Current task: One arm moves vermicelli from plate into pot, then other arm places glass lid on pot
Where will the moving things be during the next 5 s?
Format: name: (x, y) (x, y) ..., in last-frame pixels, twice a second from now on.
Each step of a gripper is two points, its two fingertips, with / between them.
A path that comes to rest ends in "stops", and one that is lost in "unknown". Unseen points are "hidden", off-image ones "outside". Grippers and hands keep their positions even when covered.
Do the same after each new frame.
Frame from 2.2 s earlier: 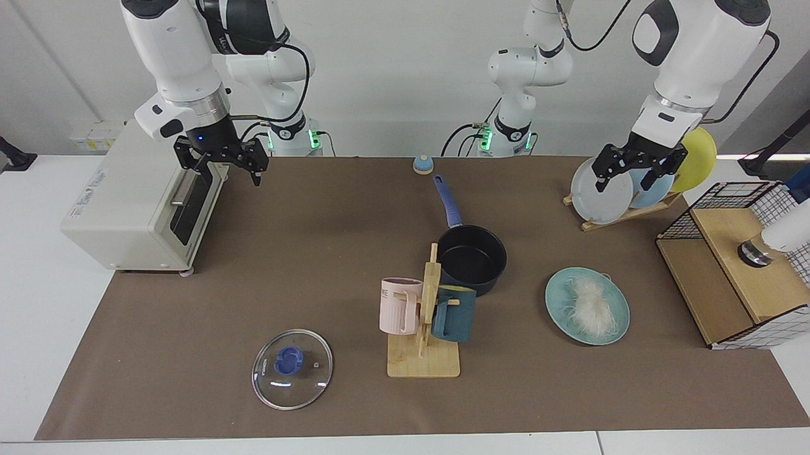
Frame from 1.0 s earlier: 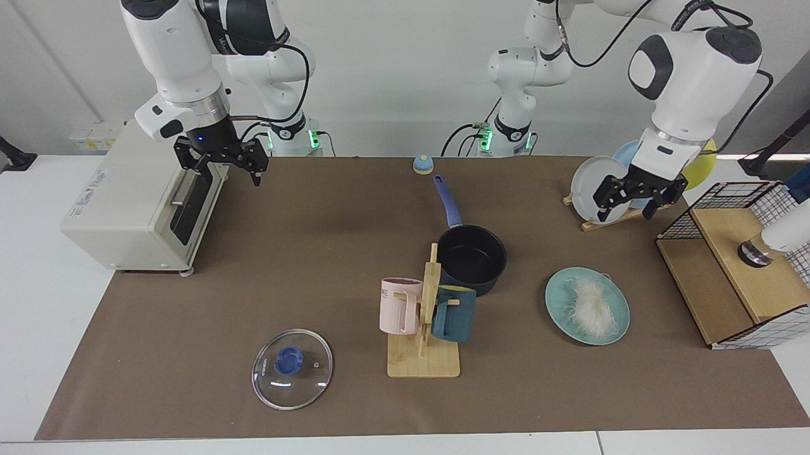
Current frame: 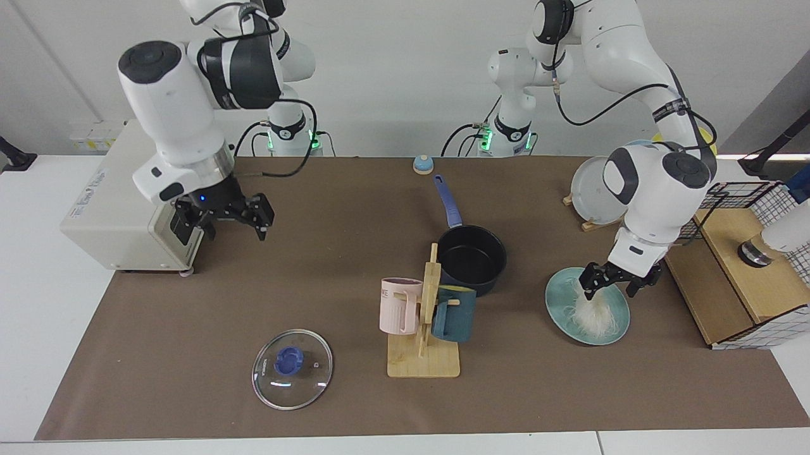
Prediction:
white vermicelli bundle: (591, 307) (592, 313) (592, 315) (594, 316) (592, 307) (571, 281) (521, 271) (489, 265) (473, 262) stops
glass lid with blue knob: (292, 369) (292, 369) (292, 369) (292, 369) (292, 369) (292, 370) (292, 372) (281, 327) (265, 249) (270, 218) (307, 202)
robot's left gripper: (589, 298)/(626, 295) (576, 306)/(611, 304) (565, 308)/(599, 306) (575, 313)/(592, 312) (582, 303)/(599, 302) (537, 269)/(554, 269) (485, 259)/(500, 258) (465, 258)/(480, 257) (460, 256)/(489, 253) (494, 246)/(531, 243) (582, 243)/(621, 242)
robot's right gripper: (217, 244)/(263, 244) (238, 331)/(281, 331) (266, 361)/(306, 359) (264, 365)/(305, 364) (269, 365)/(309, 364) (281, 367)/(307, 367) (277, 368)/(304, 368) (266, 316)/(293, 315) (250, 236)/(277, 236) (264, 198)/(290, 197) (356, 186)/(382, 183)

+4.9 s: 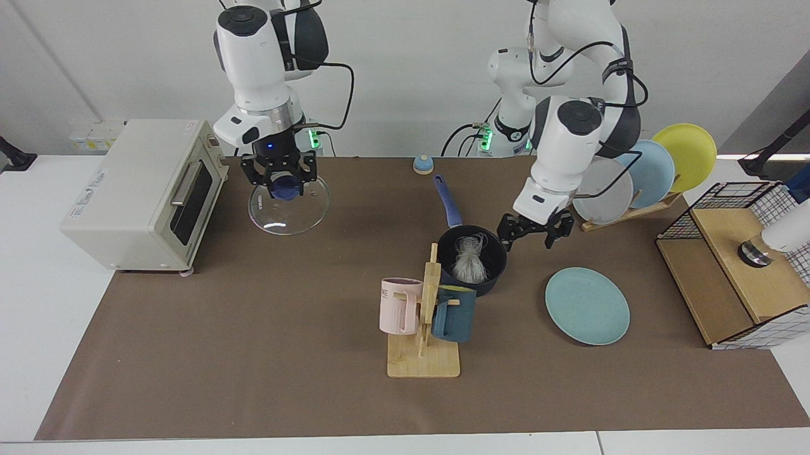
glass lid with blue knob: (287, 202) (402, 201) (454, 231) (475, 254) stops
robot's left gripper: (571, 247)/(609, 246) (605, 208)/(646, 207) (604, 193)/(645, 191) stops
robot's right gripper: (341, 186)/(367, 182) (425, 212)/(450, 209) (462, 240)/(484, 236) (468, 249)/(490, 245) (466, 251)/(487, 246) (465, 253)/(485, 246) (465, 252)/(486, 246) (466, 252)/(487, 246) (467, 253)/(487, 246) (465, 254)/(487, 246) (461, 253)/(493, 242)

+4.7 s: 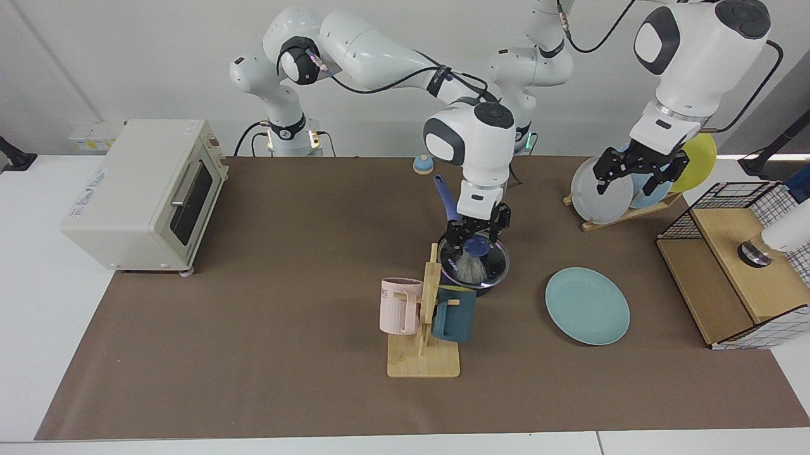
robot's right gripper: (461, 253)/(492, 242) (461, 256)/(493, 245) (475, 274)/(491, 268) (491, 287)/(491, 287) (491, 287)/(491, 287) (490, 287)/(491, 287) (489, 287)/(489, 287) (490, 285)/(490, 285) (461, 259)/(476, 254) (332, 207)/(378, 204) (243, 191)/(283, 195)

